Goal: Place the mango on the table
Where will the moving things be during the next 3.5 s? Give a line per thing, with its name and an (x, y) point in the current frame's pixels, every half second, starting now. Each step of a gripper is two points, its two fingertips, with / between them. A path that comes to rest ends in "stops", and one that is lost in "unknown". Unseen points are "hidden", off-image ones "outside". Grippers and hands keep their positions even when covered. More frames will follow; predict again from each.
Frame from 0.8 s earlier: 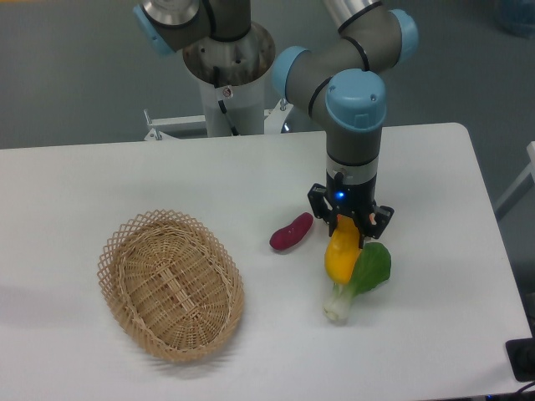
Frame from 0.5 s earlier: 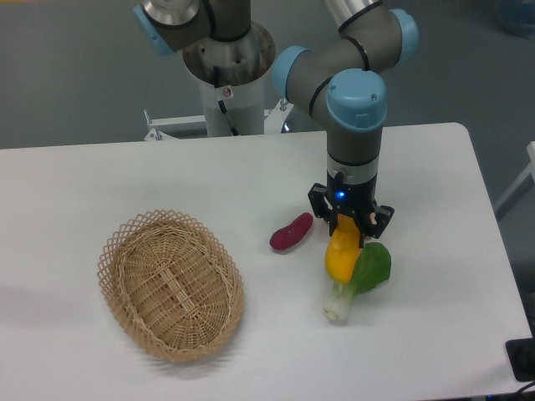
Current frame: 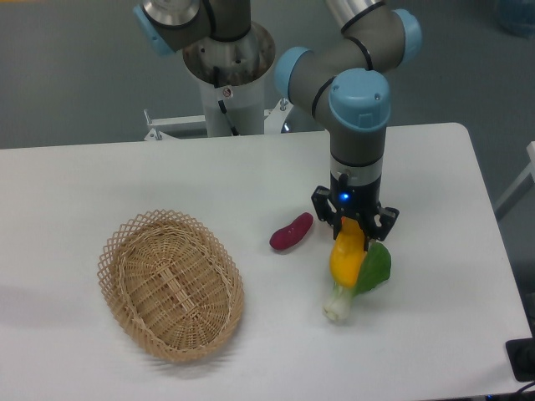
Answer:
yellow mango: (348, 252) (349, 298) (322, 343) (309, 338) (297, 333) stops
gripper: (366, 245)/(339, 235) (369, 290)/(337, 287) (337, 332)/(307, 330) (320, 325)/(291, 323) (313, 322)/(285, 319) (313, 318)/(285, 314) (324, 321)/(279, 315) (342, 321)/(291, 316)

